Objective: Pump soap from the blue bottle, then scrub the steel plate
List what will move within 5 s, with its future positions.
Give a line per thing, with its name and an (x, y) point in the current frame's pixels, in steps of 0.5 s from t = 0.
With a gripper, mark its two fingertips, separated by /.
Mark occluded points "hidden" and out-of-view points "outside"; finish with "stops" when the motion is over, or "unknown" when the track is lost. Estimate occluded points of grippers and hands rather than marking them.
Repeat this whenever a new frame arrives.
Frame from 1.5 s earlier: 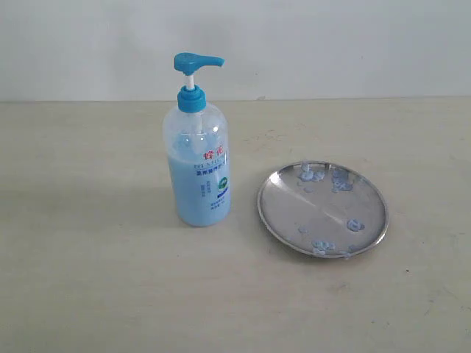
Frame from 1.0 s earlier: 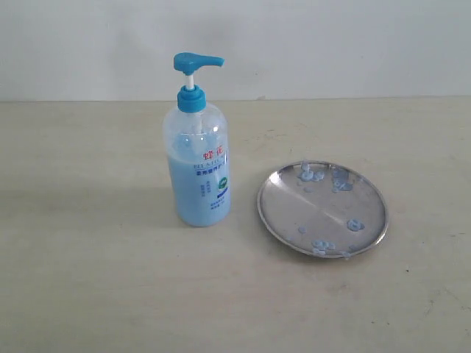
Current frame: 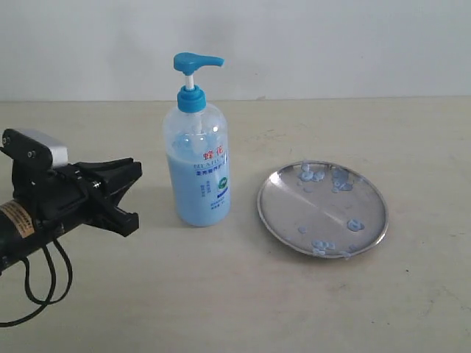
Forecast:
blue soap pump bottle: (197, 153) (197, 153) (197, 152) (200, 151) (204, 150) (208, 148) (210, 146) (210, 146) (220, 147) (229, 148) (239, 148)
robot's left gripper: (136, 165)/(142, 168) (127, 173)/(175, 202) (160, 167)/(199, 212) (175, 139)/(215, 164) (200, 144)/(238, 171) (209, 144)/(244, 174) (213, 147)/(242, 172) (213, 148)/(242, 173) (215, 145)/(235, 185) (218, 145)/(238, 186) (231, 142)/(249, 185)
robot's right gripper: outside outside outside outside outside outside outside outside outside (426, 2)/(430, 2) (281, 22)/(284, 20)

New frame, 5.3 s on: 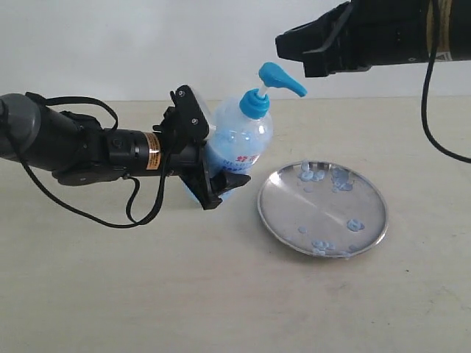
blue soap pump bottle: (238, 142) (243, 141) (240, 138) (237, 136) (241, 137) (233, 133) (229, 136) (226, 141) stops
robot's left gripper: (227, 136)/(247, 178) (236, 139)/(255, 180) (235, 138)/(256, 178) (232, 137)/(253, 176) (236, 138)/(259, 177) (228, 135)/(262, 157) (222, 146)/(257, 166) (223, 147)/(257, 169) (214, 130)/(260, 151) (201, 22)/(240, 35) (2, 94)/(6, 94)
robot's right gripper: (275, 45)/(277, 44) (277, 52)/(280, 50) (267, 66)/(270, 64) (265, 72)/(265, 72) (272, 66)/(272, 66) outside outside (417, 89)/(417, 89) (416, 101)/(416, 101) (419, 107)/(419, 107) outside

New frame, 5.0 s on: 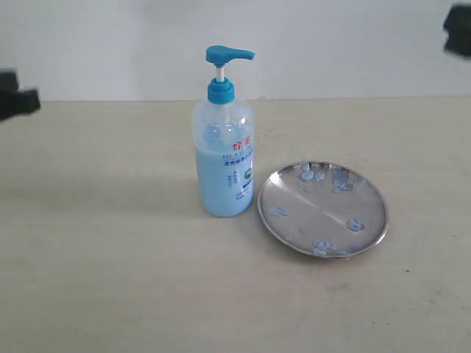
robot's left gripper: (10, 72)/(14, 73) outside outside outside outside outside stops
robot's right gripper: (453, 15)/(453, 15) (345, 146)/(345, 146) (337, 182)/(337, 182) (310, 211)/(310, 211) (306, 177)/(306, 177) (315, 180)/(315, 180) (331, 205)/(331, 205) (360, 215)/(360, 215) (326, 172)/(326, 172) (335, 221)/(335, 221) (357, 195)/(357, 195)

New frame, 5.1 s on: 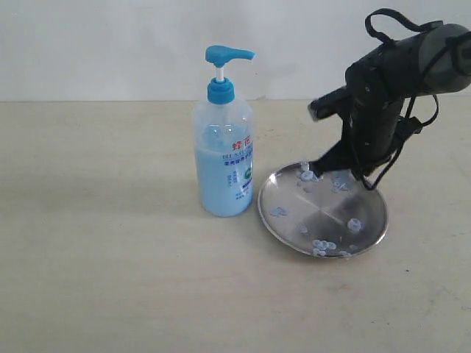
robot's right gripper: (353, 172)/(353, 172) (346, 173)/(346, 173) (362, 90)/(362, 90) outside outside outside outside outside outside stops

